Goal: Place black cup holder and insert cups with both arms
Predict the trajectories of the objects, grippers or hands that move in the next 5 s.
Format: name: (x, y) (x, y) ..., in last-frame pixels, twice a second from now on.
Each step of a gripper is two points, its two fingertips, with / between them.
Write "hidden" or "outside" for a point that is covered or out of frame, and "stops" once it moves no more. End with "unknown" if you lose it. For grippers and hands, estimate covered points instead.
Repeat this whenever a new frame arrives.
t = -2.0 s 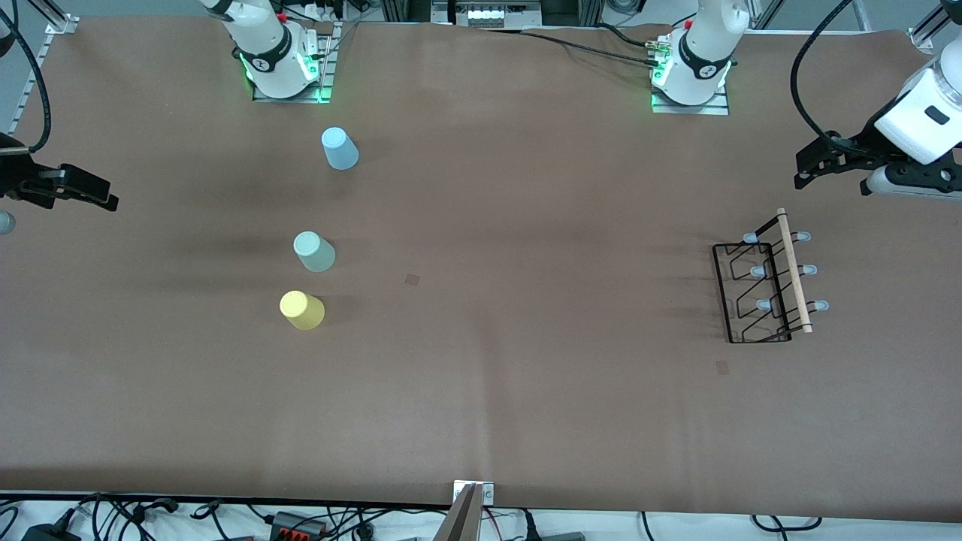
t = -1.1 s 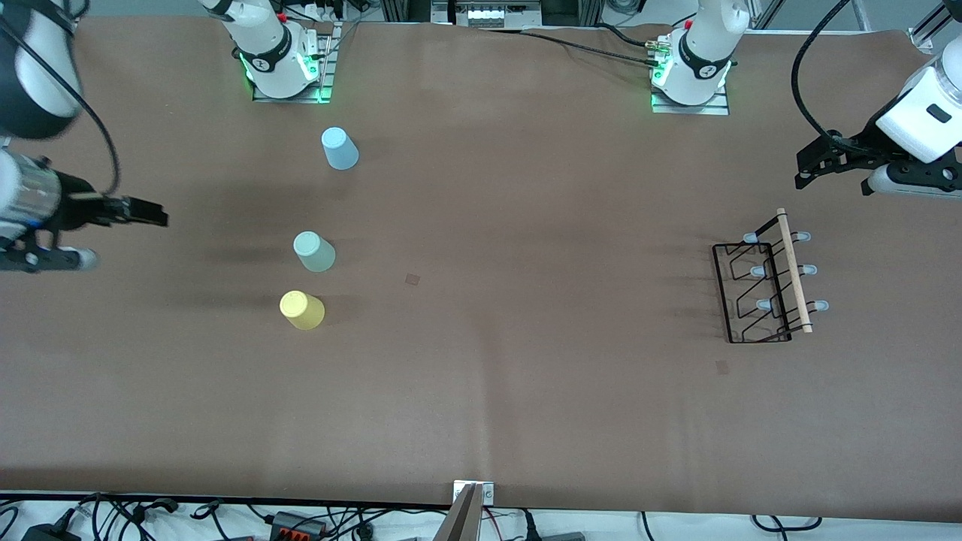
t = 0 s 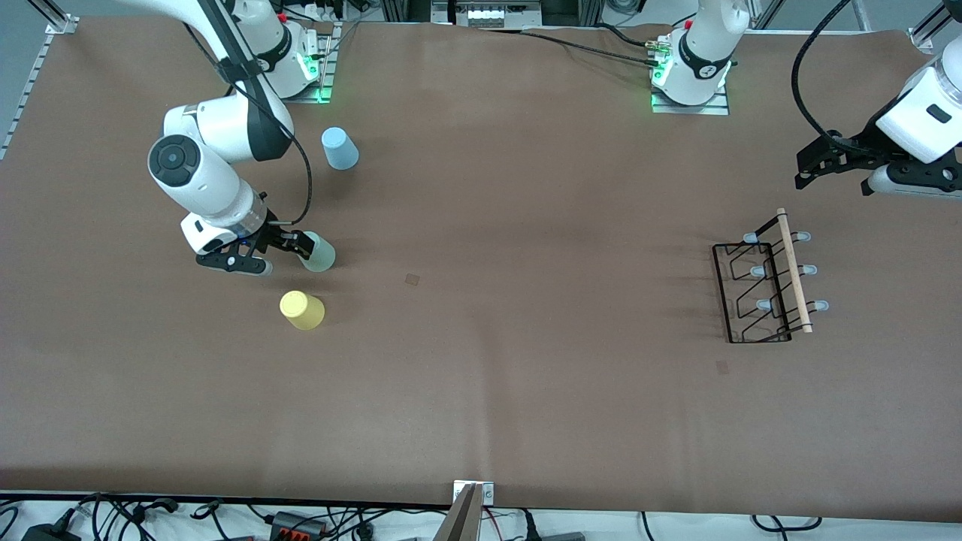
robot's left gripper: (799, 184)/(860, 191) (799, 184)/(860, 191) (799, 184)/(860, 191) (799, 184)/(860, 191) (799, 184)/(860, 191) (799, 184)/(860, 191) (799, 184)/(860, 191) (787, 160)/(841, 164) (805, 244)/(855, 245) (778, 269)/(823, 271) (780, 272)/(799, 272)
robot's right gripper: (265, 250)/(305, 256) (264, 249)/(305, 255) (268, 248)/(309, 253) (269, 248)/(309, 253) (274, 245)/(315, 250) (280, 246)/(320, 250) (282, 244)/(321, 249) (288, 248)/(326, 253) (290, 250)/(327, 254) (295, 246)/(332, 251) (298, 245)/(336, 250)

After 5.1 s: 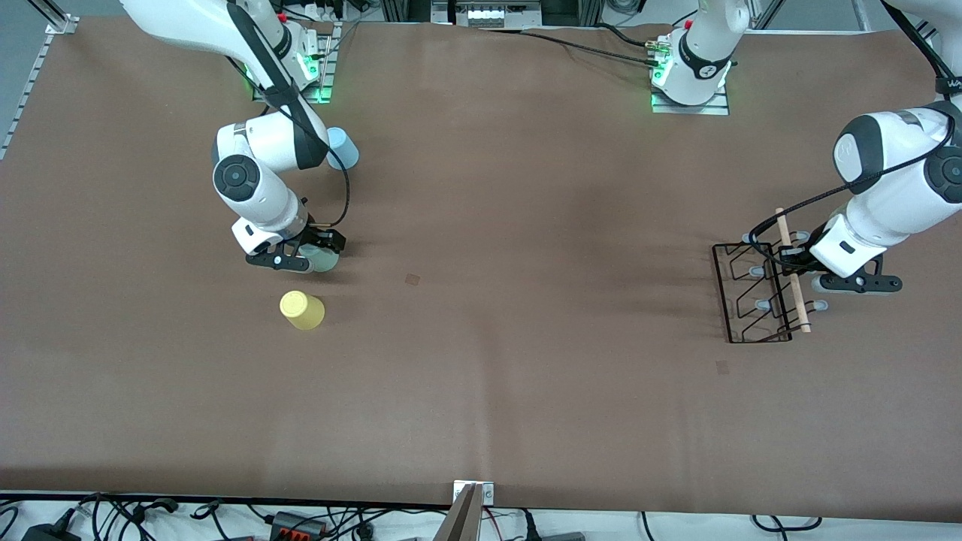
black wire cup holder with wooden handle: (767, 281) (772, 278) (735, 277) (654, 269) (565, 259) (516, 252) (512, 247) stops
pale green cup: (317, 252) (317, 252) (316, 254) (311, 255) (304, 256) (292, 245) (285, 232) (315, 216) (370, 191) (425, 166) (458, 168)
robot's left gripper: (784, 272)/(794, 272) (791, 269)/(798, 270) (769, 263)/(778, 264) (624, 236)/(633, 238) (541, 228)/(550, 228) (514, 234)/(522, 235) (509, 231)/(517, 232) (499, 232)/(524, 233) (568, 242)/(617, 245) (686, 261)/(739, 272) (754, 255)/(809, 270)
robot's right gripper: (298, 245)/(335, 250) (297, 245)/(334, 251) (302, 248)/(328, 252) (299, 251)/(326, 255) (290, 255)/(318, 259) (272, 234)/(303, 240) (265, 221)/(297, 228) (267, 219)/(298, 226) (299, 206)/(329, 214) (406, 154)/(433, 166) (449, 154)/(474, 168)

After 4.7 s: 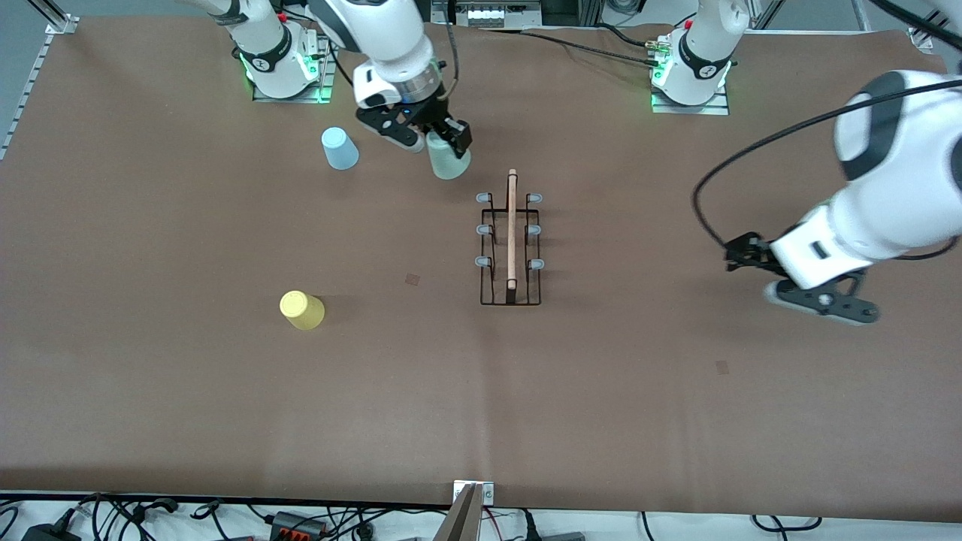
pale green cup: (448, 155) (464, 176) (473, 184) (480, 188) (482, 196) (484, 204) stops
robot's left gripper: (730, 265)/(784, 280) (776, 243)/(831, 258) (802, 216)/(860, 228) (796, 193)/(855, 205) (789, 195)/(848, 207) stops
robot's right gripper: (434, 142)/(459, 155) (451, 165)/(475, 178) (461, 173)/(484, 186) (468, 174)/(491, 187) (446, 184)/(479, 203) (280, 240)/(324, 248) (252, 281)/(294, 282) (275, 297)/(314, 298) (274, 309)/(311, 310) (274, 313)/(311, 314) (278, 318)/(305, 318)

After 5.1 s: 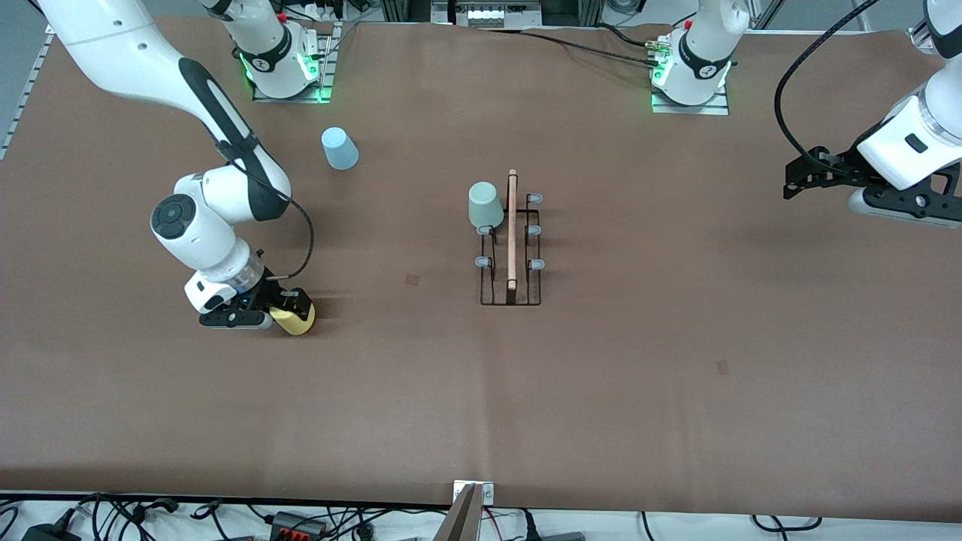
yellow cup: (293, 314) (283, 274) (383, 239) (460, 232) (470, 239) (479, 247) stops
robot's right gripper: (275, 318)/(303, 317) (262, 276)/(295, 278) (365, 235)/(397, 243) (441, 228)/(471, 239) (459, 241)/(489, 252) stops

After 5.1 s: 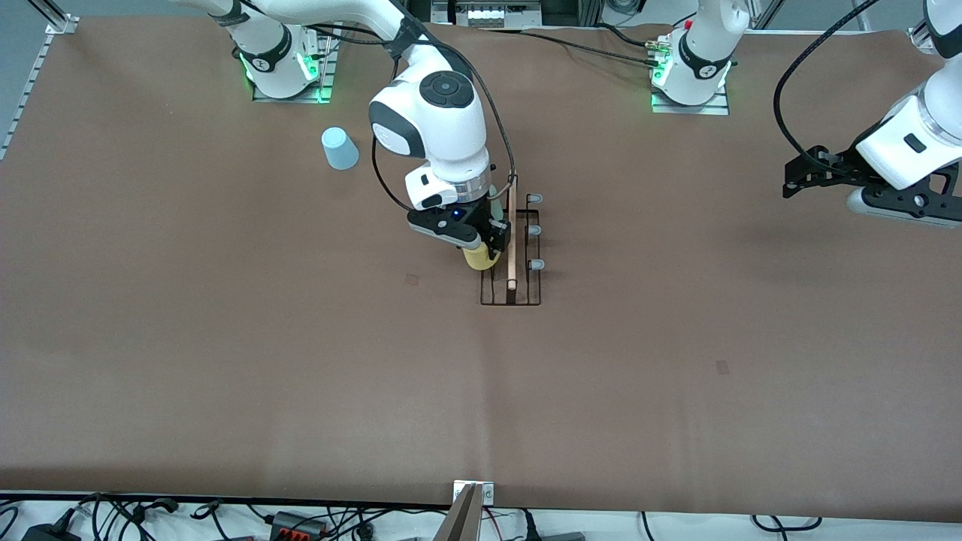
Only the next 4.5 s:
yellow cup: (479, 248) (480, 254) (482, 260) stops
robot's right gripper: (462, 247)/(492, 257) (461, 249)/(492, 259) (454, 247)/(495, 260) (387, 251)/(429, 269) (208, 197)/(260, 208) outside/(37, 174) (18, 178)/(75, 188) (5, 195)/(67, 203) (3, 190)/(67, 198) (14, 185)/(77, 192)

